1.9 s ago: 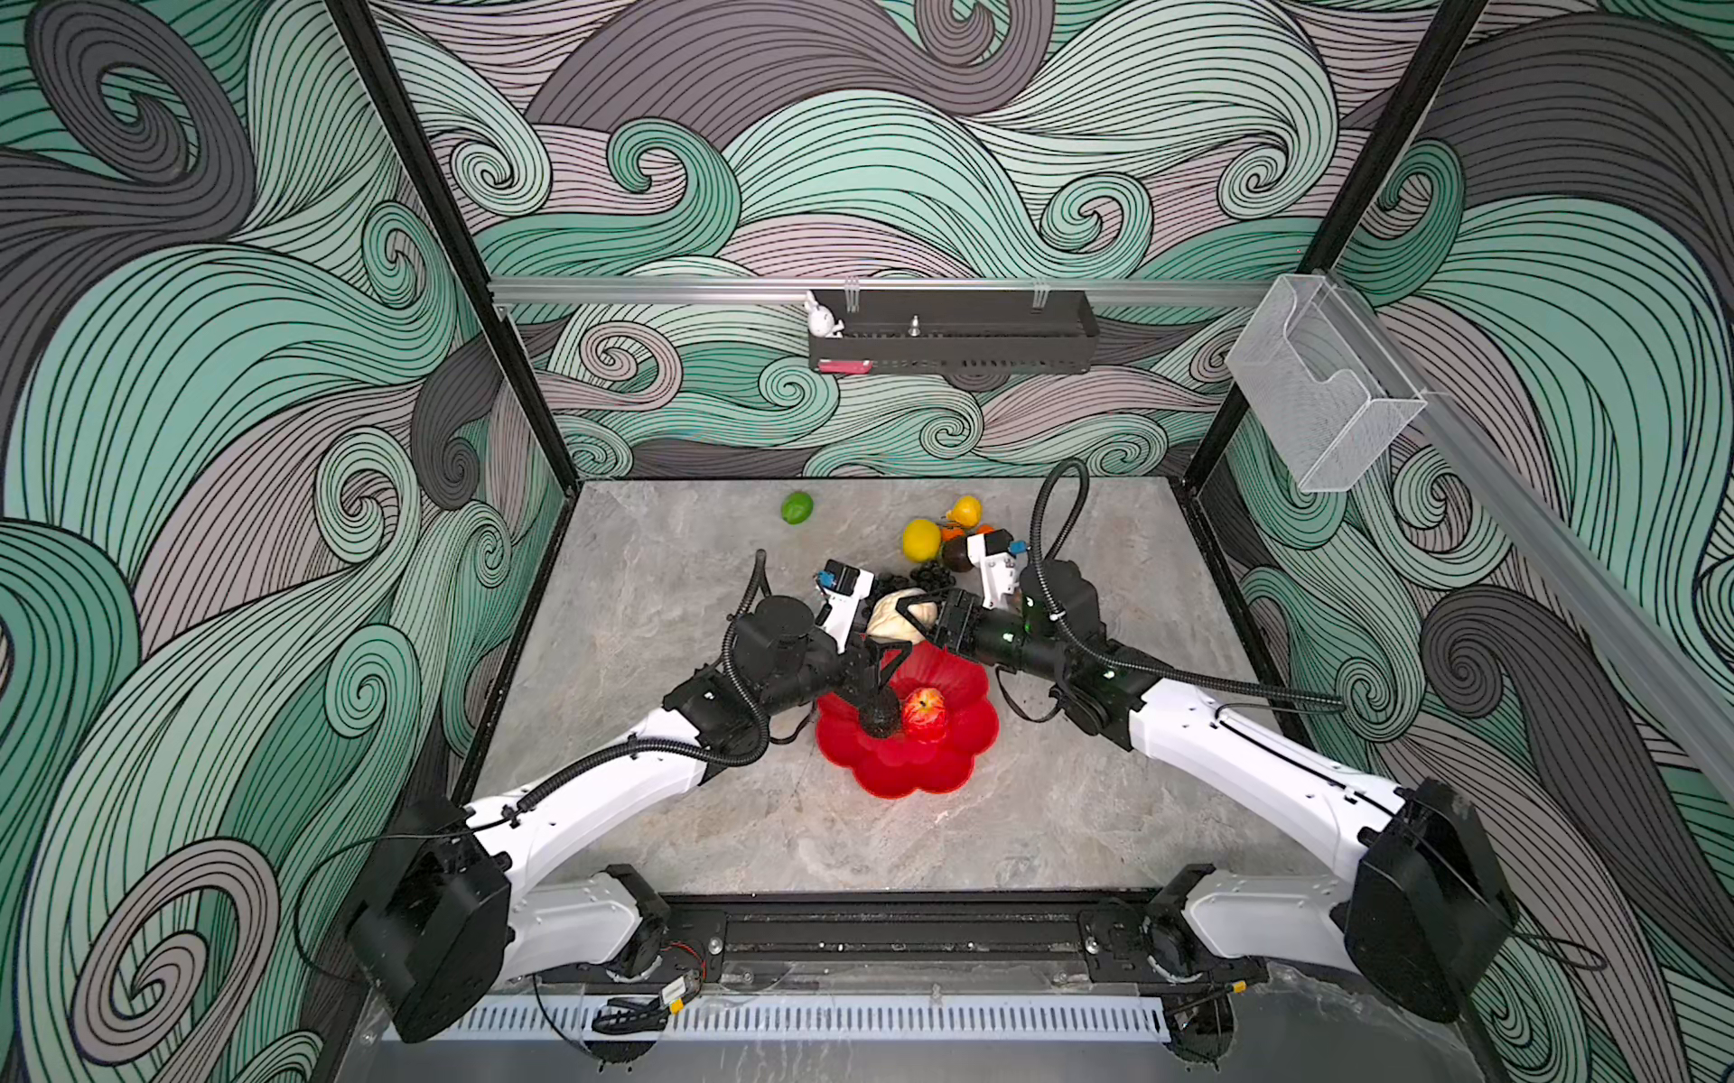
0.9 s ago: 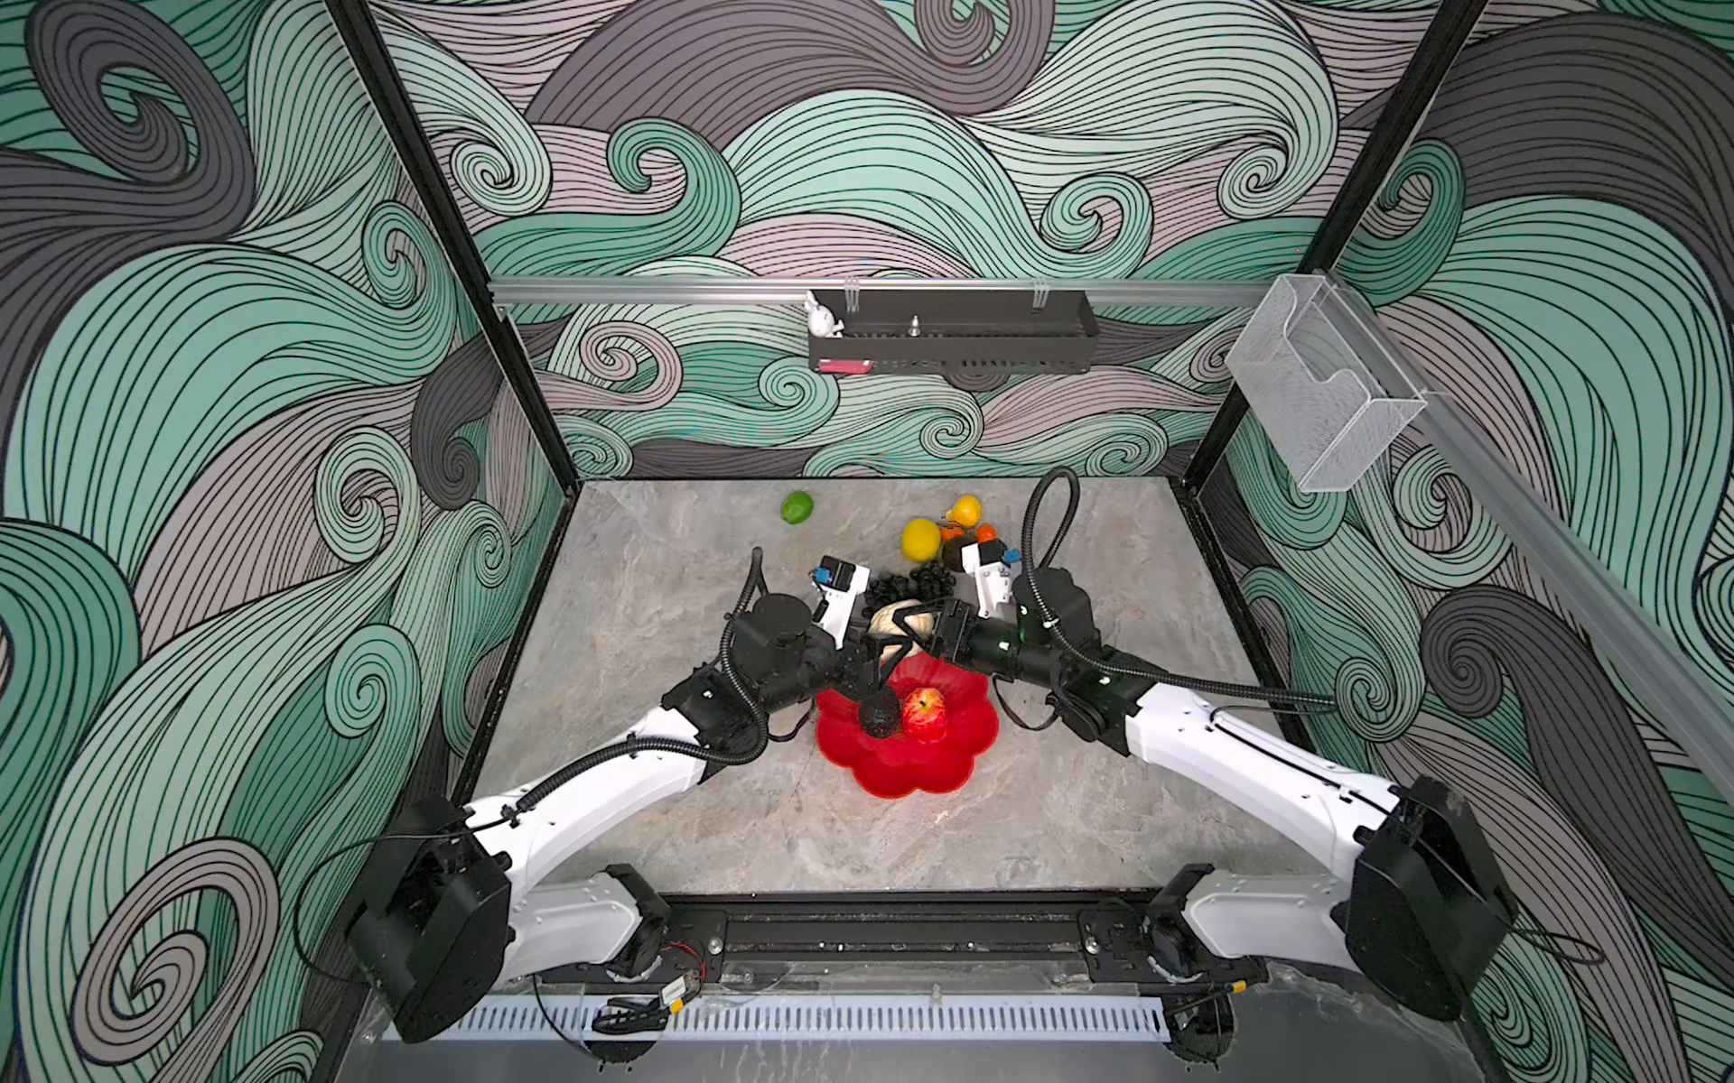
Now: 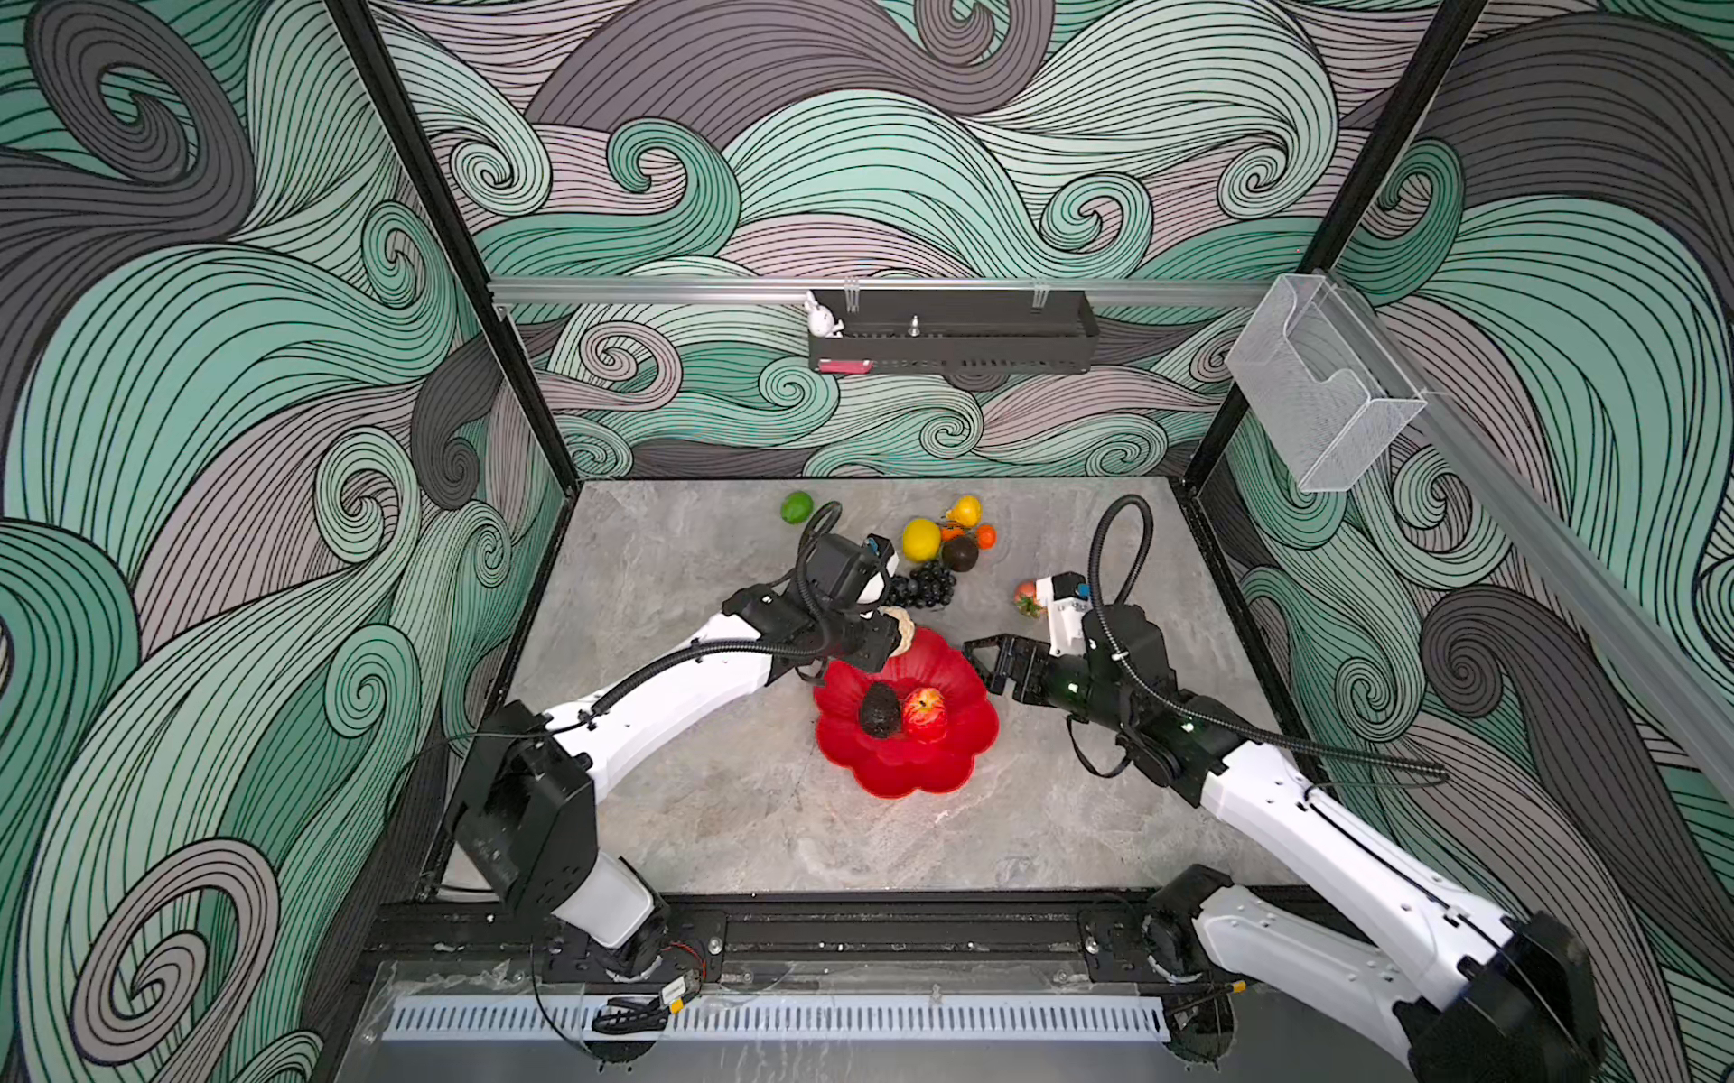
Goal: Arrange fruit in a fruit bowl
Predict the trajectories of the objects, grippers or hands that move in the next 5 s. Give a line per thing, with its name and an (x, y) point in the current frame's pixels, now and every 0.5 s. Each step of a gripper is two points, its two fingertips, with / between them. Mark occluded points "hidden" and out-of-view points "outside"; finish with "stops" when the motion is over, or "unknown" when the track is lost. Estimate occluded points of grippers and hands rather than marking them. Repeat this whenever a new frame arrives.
cream-coloured round fruit: (891, 631) (889, 639) (893, 654) (896, 670) stops
robot's left gripper: (863, 627)/(895, 640) (871, 628)/(902, 641) (879, 642)/(909, 655) (883, 662)/(911, 674) (883, 666)/(912, 679) (878, 666)/(916, 682) (875, 664)/(922, 684) (873, 656)/(923, 676) (801, 645)/(859, 662) (707, 678)/(770, 683) (712, 677)/(777, 687)
robot's right gripper: (964, 648)/(1010, 657) (992, 712)/(1039, 718) (997, 723)/(1045, 728) (995, 724)/(1044, 730) (995, 727)/(1044, 733) (995, 727)/(1044, 733) (995, 727)/(1044, 733) (1000, 718)/(1053, 723) (984, 634)/(1040, 643) (965, 575)/(1007, 586) (952, 538)/(992, 551)

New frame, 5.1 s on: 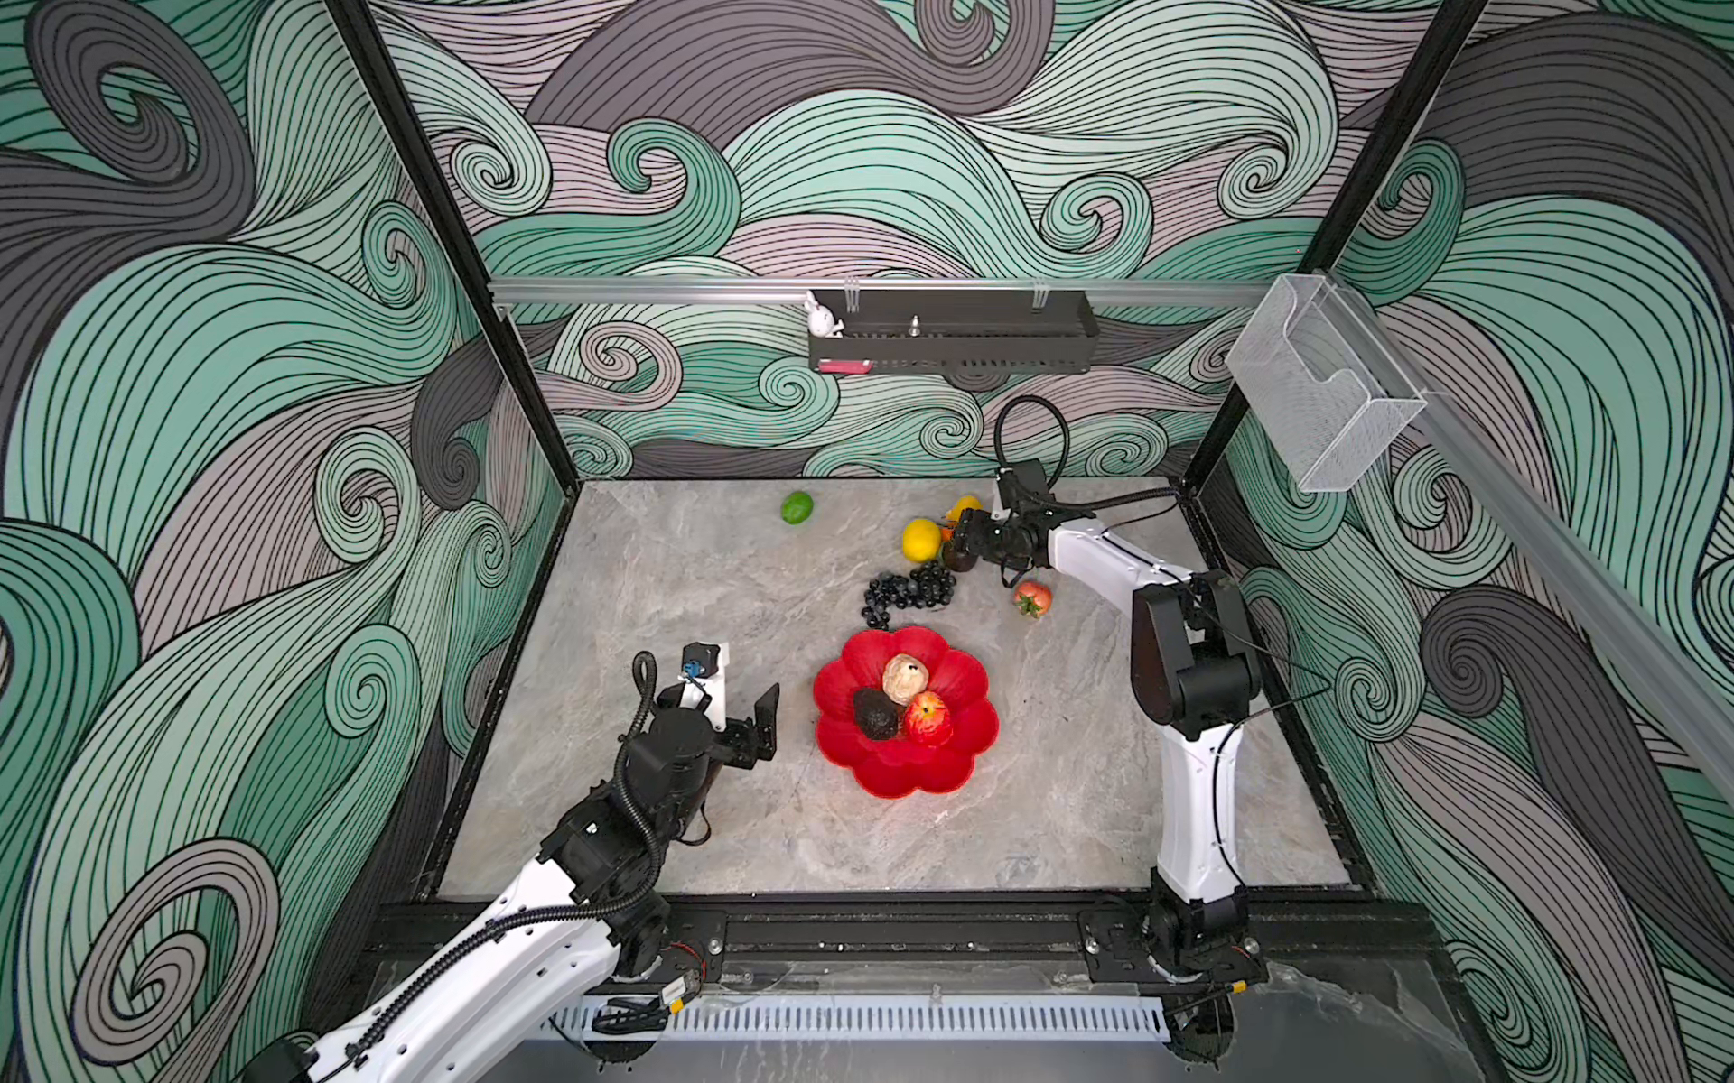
dark mangosteen with green cap: (959, 552) (959, 552) (959, 552) (961, 554) (969, 567) (963, 614) (956, 661) (941, 685) (931, 688) stops
robot's left gripper: (713, 678)/(778, 688) (716, 678)/(780, 688) (717, 677)/(782, 687) (717, 677)/(782, 687) (718, 678)/(782, 688) (745, 673)/(803, 684) (846, 665)/(879, 671) (879, 672)/(900, 674) (890, 676)/(907, 677) stops
robot's right gripper: (954, 535)/(993, 548) (949, 543)/(984, 556) (952, 541)/(980, 552) (951, 543)/(980, 554) (966, 548)/(993, 559) (987, 557)/(1011, 571) (961, 641)/(980, 650) (939, 679)/(956, 682) (926, 681)/(942, 682) stops

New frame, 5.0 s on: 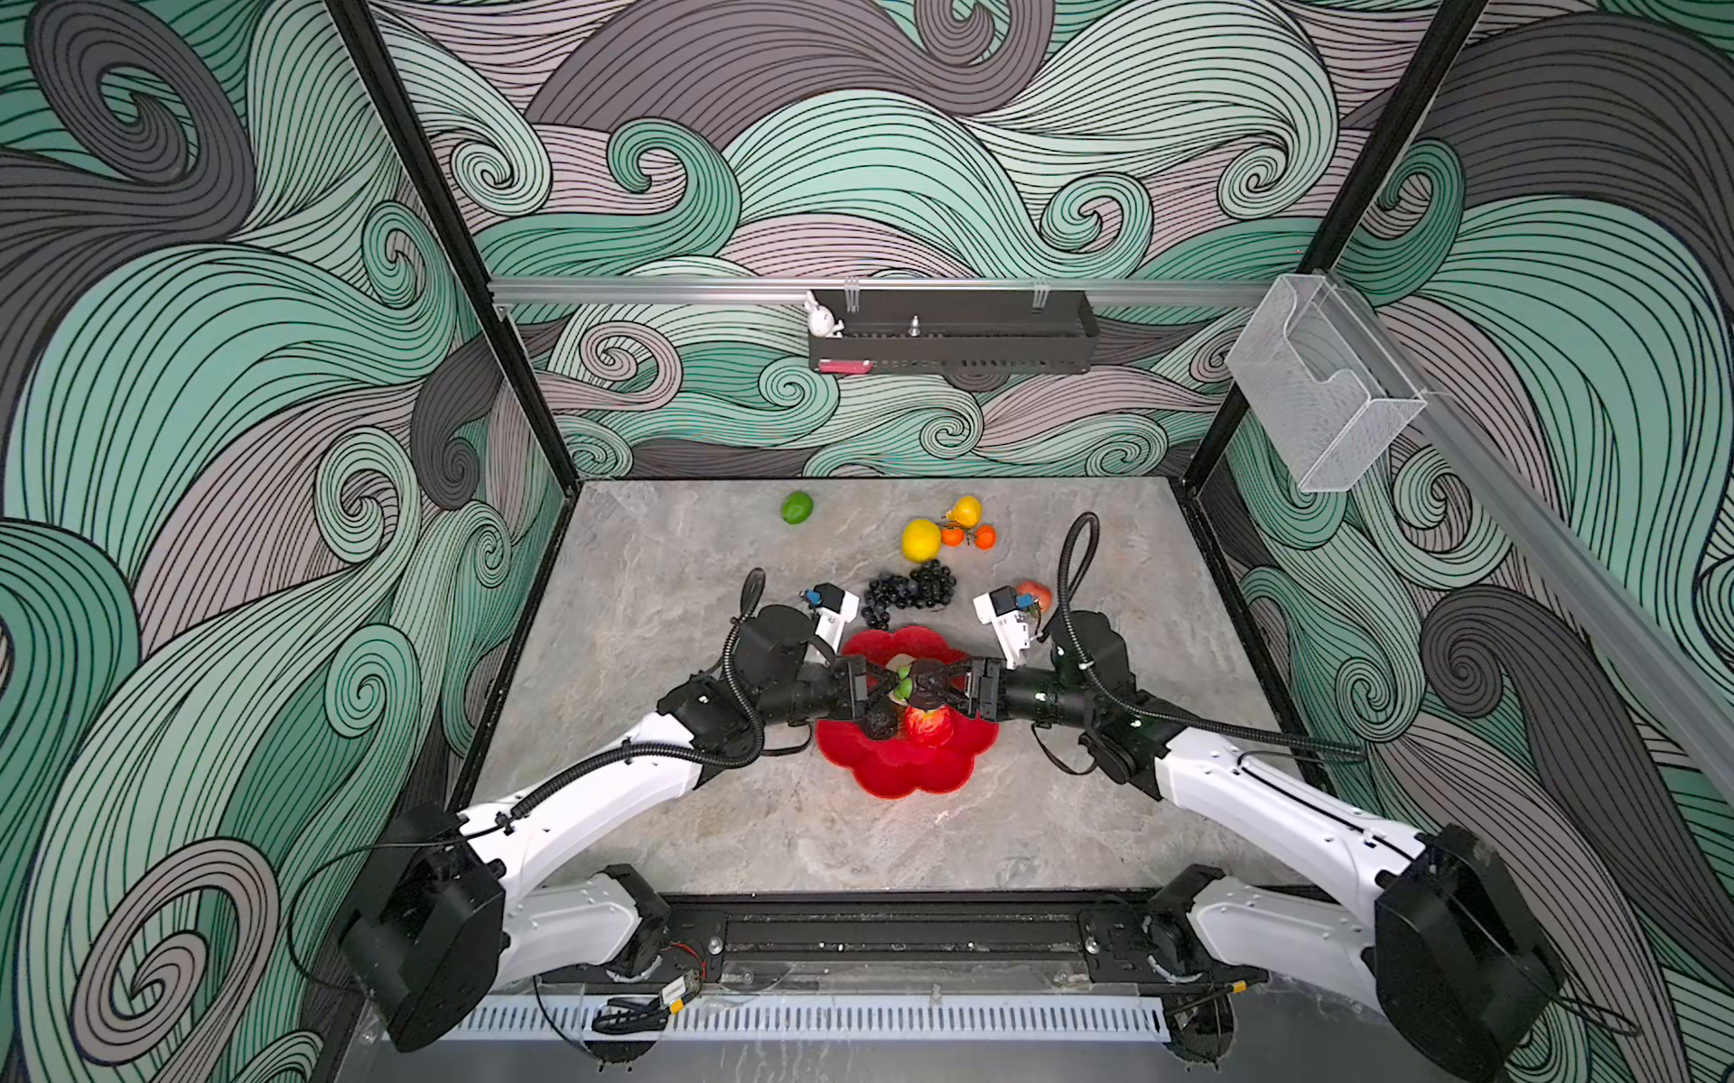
dark mangosteen with green cap: (924, 685) (918, 693) (903, 715) hidden hidden (893, 751) stops
robot's left gripper: (892, 682)/(899, 682) (892, 684)/(896, 684) (871, 700)/(876, 701) (880, 729)/(884, 732) (891, 729)/(895, 732) (893, 734)/(897, 738) (890, 732)/(895, 737) (887, 723)/(903, 740) (813, 676)/(857, 700) (715, 696)/(772, 707) (715, 686)/(781, 701)
robot's right gripper: (919, 680)/(935, 680) (916, 682)/(936, 681) (963, 669)/(1010, 668) (1017, 692)/(1073, 703) (1021, 686)/(1076, 698) (1021, 685)/(1076, 697) (1021, 684)/(1076, 696) (1020, 686)/(1075, 698) (1001, 660)/(1059, 673) (946, 602)/(1005, 614) (914, 550)/(968, 555)

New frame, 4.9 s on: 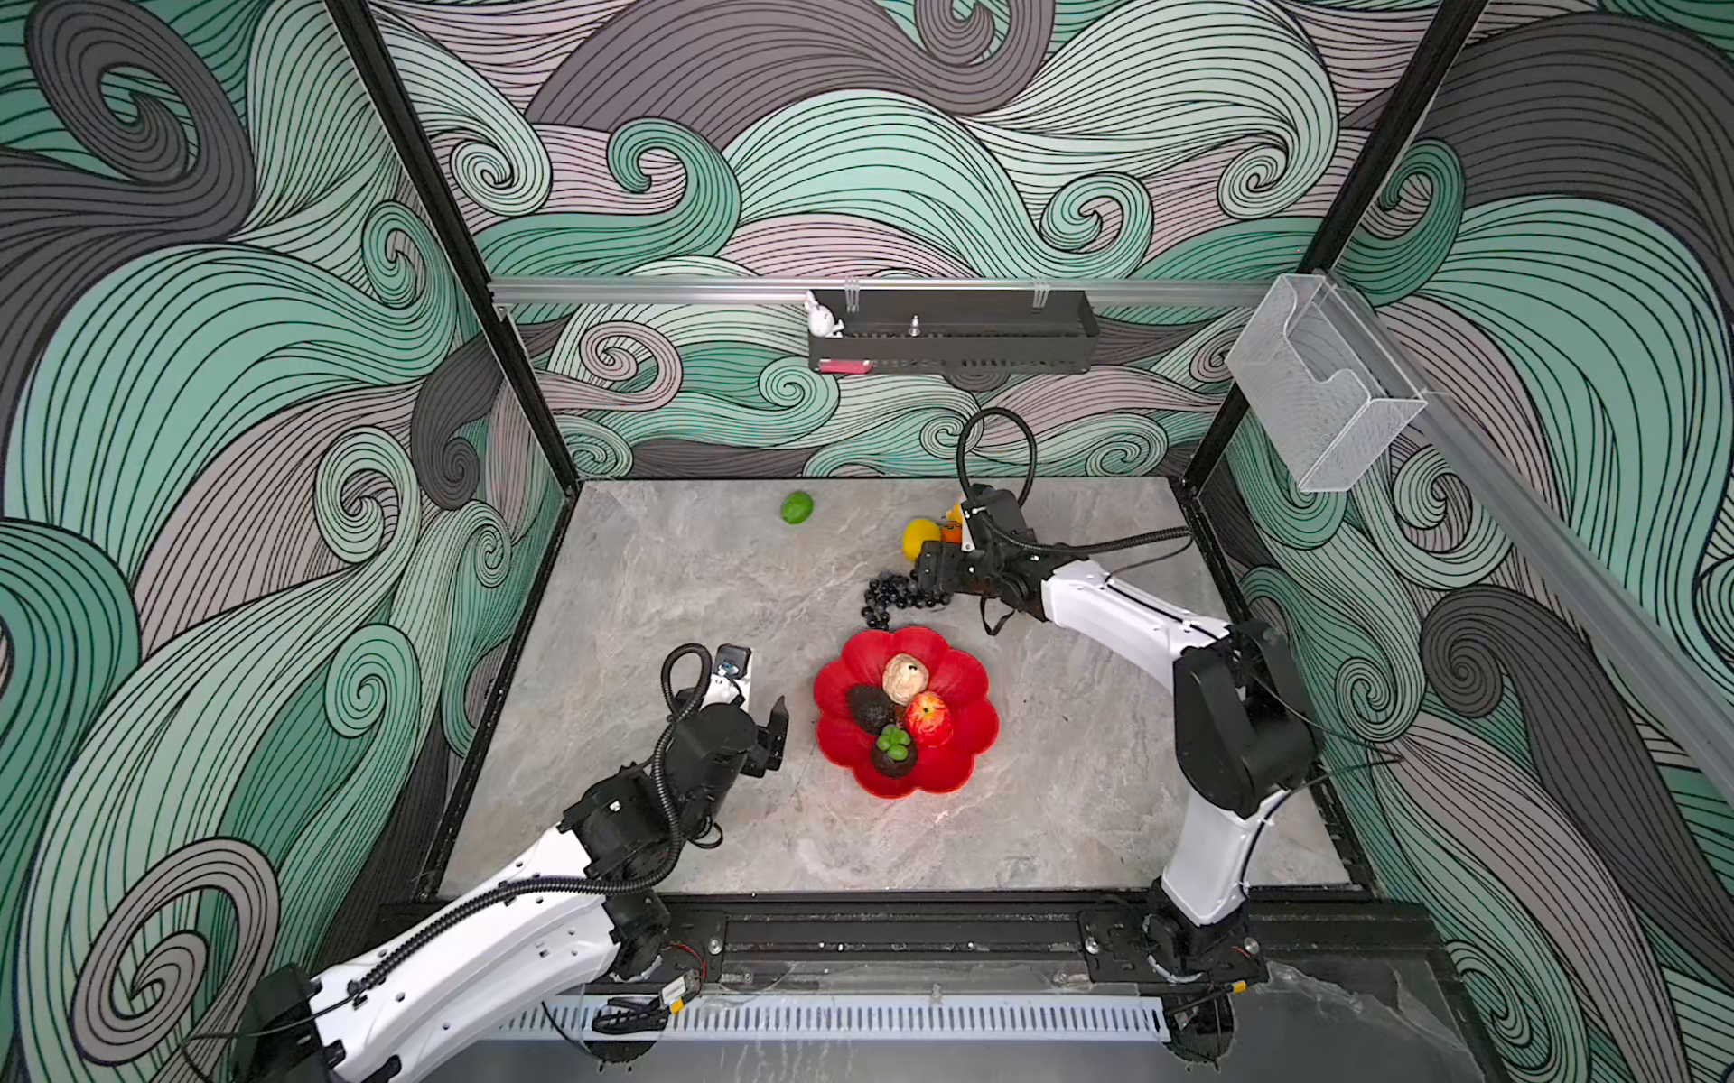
large yellow lemon: (921, 539) hidden hidden hidden hidden (951, 582) (946, 628) (932, 667) (913, 682) (911, 680) (873, 649)
robot's left gripper: (717, 686)/(782, 701) (711, 688)/(784, 706) (712, 685)/(786, 703) (712, 685)/(786, 703) (713, 685)/(786, 703) (714, 685)/(787, 703) (799, 675)/(862, 685) (863, 692)/(919, 684) (880, 697)/(925, 687) (896, 692)/(926, 686) (856, 662)/(893, 664)
robot's right gripper: (919, 563)/(974, 569) (906, 541)/(955, 543) (902, 539)/(945, 539) (907, 542)/(940, 542) (910, 536)/(943, 534) (923, 561)/(958, 558) (938, 650)/(969, 645) (907, 708)/(935, 687) (897, 713)/(925, 688) (893, 714)/(926, 685) (908, 707)/(964, 670)

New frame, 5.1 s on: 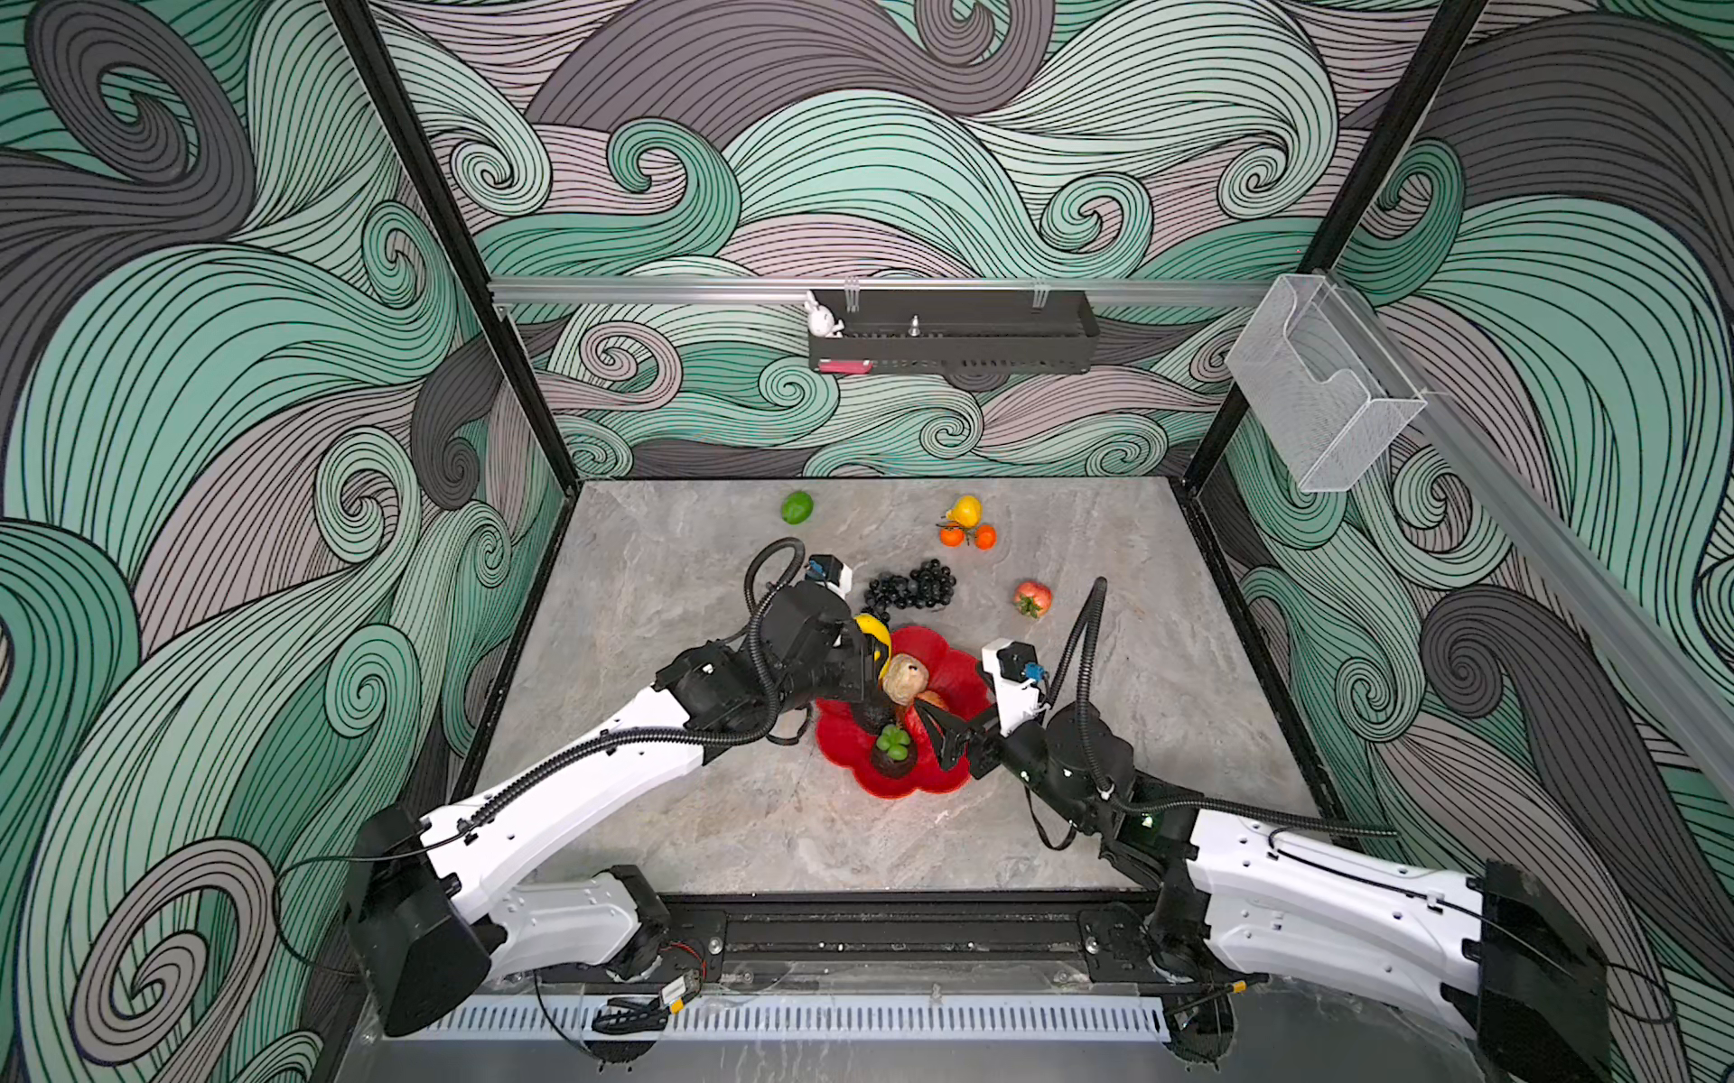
large yellow lemon: (864, 642) (845, 664) (845, 710) (843, 731) stops
robot's left gripper: (844, 649)/(883, 653) (821, 677)/(861, 681) (828, 715)/(866, 714) (825, 729)/(862, 726) (820, 728)/(872, 723) (810, 719)/(863, 713) (758, 613)/(813, 600) (747, 559)/(793, 541) (769, 496)/(815, 483) (786, 512)/(821, 500) (790, 515)/(816, 507)
robot's right gripper: (916, 701)/(974, 668) (950, 674)/(1012, 658) (951, 673)/(1012, 659) (951, 673)/(1012, 660) (951, 673)/(1012, 660) (950, 674)/(1011, 660) (973, 661)/(1037, 654) (990, 687)/(1051, 676) (990, 693)/(1049, 682) stops

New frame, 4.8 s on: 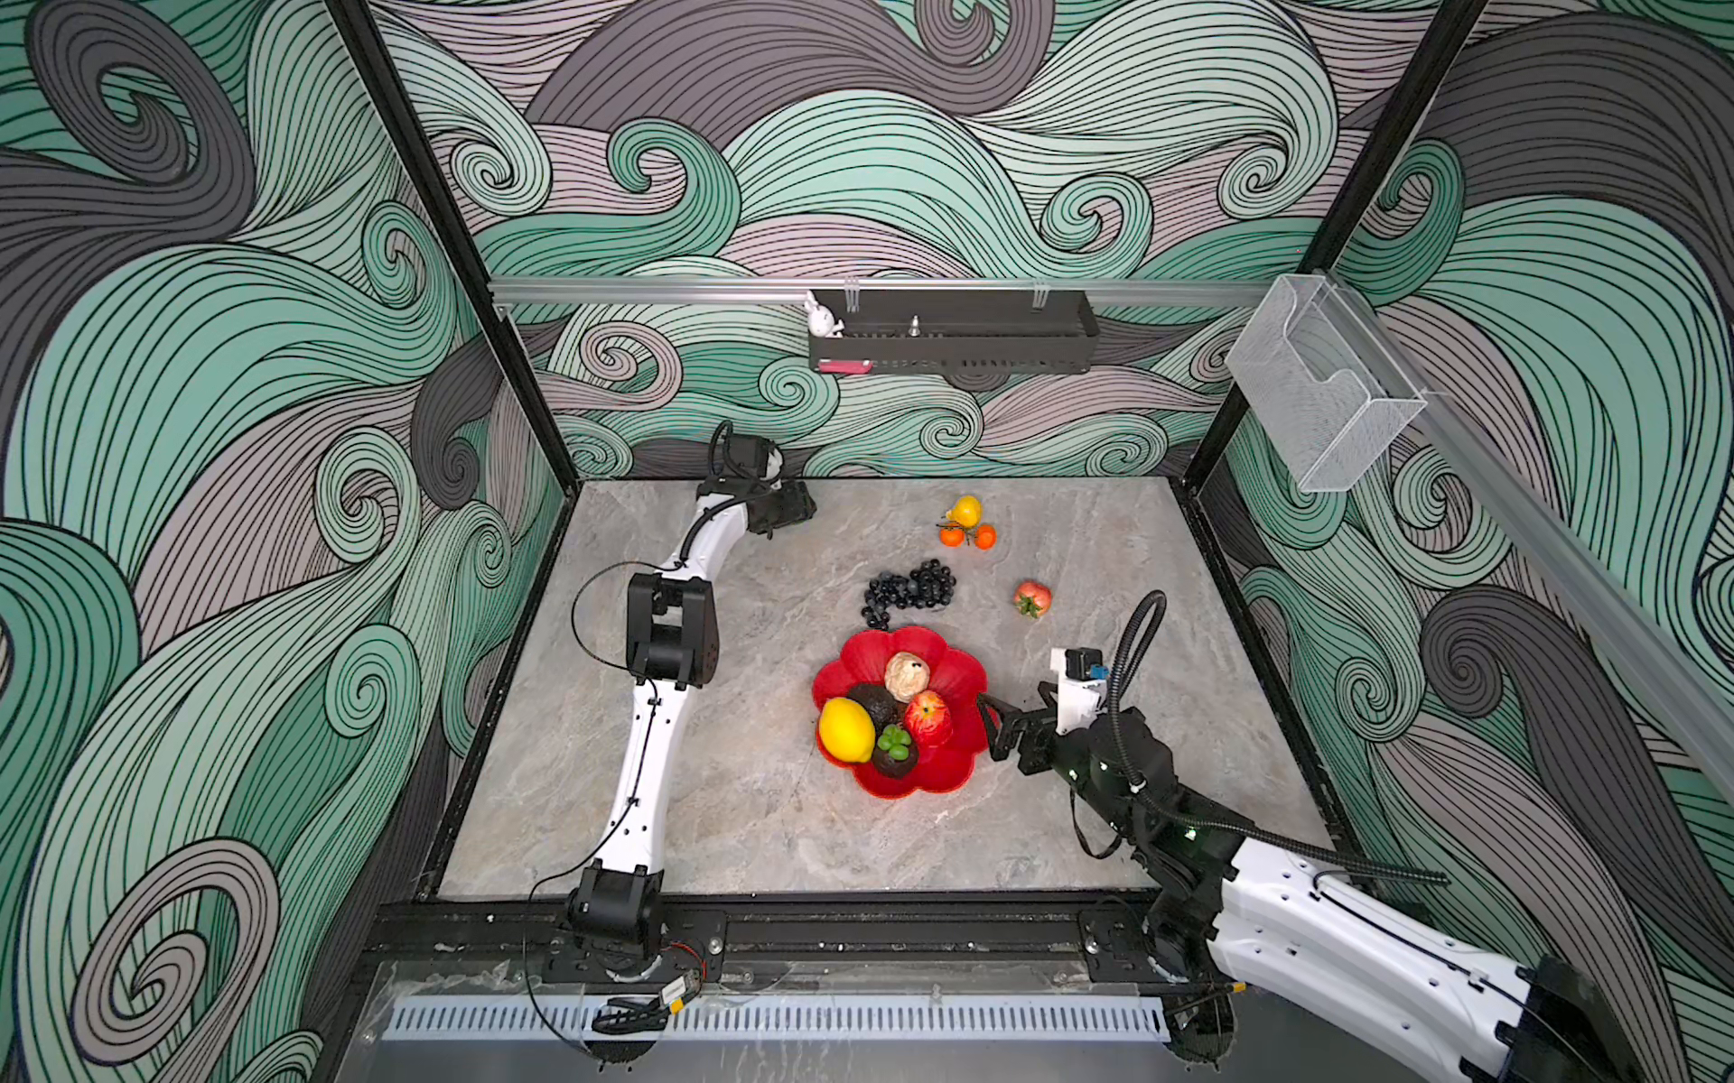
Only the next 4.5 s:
green lime: hidden hidden hidden (791, 555) (838, 627) (882, 678) (914, 705) (931, 714) (941, 709) (948, 704)
robot's left gripper: (788, 515)/(818, 506) (791, 514)/(815, 507) (793, 529)/(816, 521) (784, 568)/(807, 557) (821, 635)/(847, 636) (873, 677)/(897, 693) (906, 699)/(929, 723) (926, 720)/(947, 751) (922, 713)/(949, 751) (873, 682)/(918, 724)
robot's right gripper: (978, 697)/(1037, 687) (979, 697)/(1037, 687) (979, 696)/(1038, 687) (979, 693)/(1036, 691) (980, 697)/(1031, 700) (964, 692)/(1006, 702) (929, 714)/(969, 717) (922, 725)/(951, 728) (923, 723)/(945, 723) (942, 694)/(968, 688)

